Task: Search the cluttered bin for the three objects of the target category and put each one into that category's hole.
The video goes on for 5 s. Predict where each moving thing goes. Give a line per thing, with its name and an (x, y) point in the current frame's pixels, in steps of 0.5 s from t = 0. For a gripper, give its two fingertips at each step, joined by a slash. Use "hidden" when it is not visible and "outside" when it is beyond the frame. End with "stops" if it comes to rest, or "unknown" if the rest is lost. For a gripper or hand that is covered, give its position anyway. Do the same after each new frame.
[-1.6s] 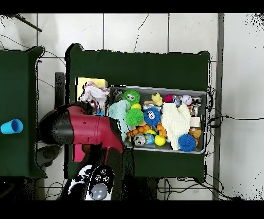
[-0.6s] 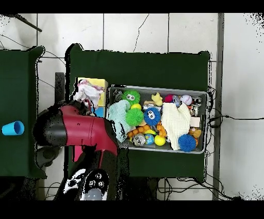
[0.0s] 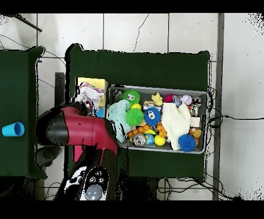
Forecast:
white and pink patterned cloth: (90, 94) (90, 94) (89, 95) (88, 95) (86, 96) (85, 96) (84, 95) (84, 95) (86, 95) (94, 92) (95, 91)
gripper: (84, 102)/(84, 102) (85, 103)/(85, 103) (84, 103)/(84, 103) (82, 103)/(82, 103) (81, 104)/(81, 104) (80, 104)/(80, 104) (79, 103)/(79, 103) (79, 103)/(79, 103) (80, 103)/(80, 103) (87, 99)/(87, 99) (90, 98)/(90, 98)

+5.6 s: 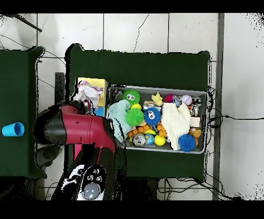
white and pink patterned cloth: (88, 92) (86, 93) (86, 93) (85, 92) (84, 88) (87, 85) (94, 84) (97, 85) (95, 88) (94, 90) (93, 91)
gripper: (83, 101)/(83, 101) (81, 101)/(81, 101) (81, 101)/(81, 101) (80, 100)/(80, 100) (79, 95)/(79, 95) (80, 93)/(80, 93) (92, 91)/(92, 91) (93, 93)/(93, 93) (89, 97)/(89, 97) (89, 99)/(89, 99) (89, 99)/(89, 99)

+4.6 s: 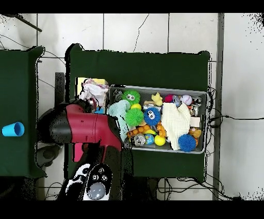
white and pink patterned cloth: (94, 90) (93, 91) (90, 92) (86, 94) (86, 93) (87, 91) (87, 90) (87, 90) (88, 90) (89, 92) (89, 93)
gripper: (89, 99)/(89, 99) (88, 99)/(88, 99) (85, 100)/(85, 100) (81, 102)/(81, 102) (81, 100)/(81, 100) (82, 99)/(82, 99) (82, 99)/(82, 99) (83, 97)/(83, 97) (81, 97)/(90, 94) (81, 97)/(90, 94) (78, 100)/(86, 97)

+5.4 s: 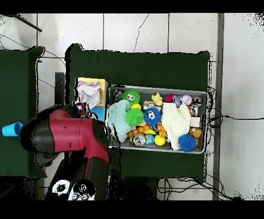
gripper: (75, 106)/(84, 103) (79, 102)/(79, 102) (85, 99)/(85, 99) (89, 94)/(89, 94) (90, 94)/(90, 94) (89, 94)/(89, 94) (88, 94)/(88, 94) (87, 92)/(87, 92) (87, 90)/(87, 90) stops

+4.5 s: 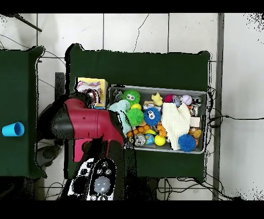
gripper: (88, 89)/(88, 89) (87, 89)/(87, 89) (87, 88)/(87, 88) (89, 85)/(89, 85) (93, 85)/(93, 85) (90, 88)/(90, 88) (89, 88)/(89, 88) (90, 90)/(90, 90) (91, 92)/(91, 92) (92, 92)/(92, 92) (90, 94)/(90, 94)

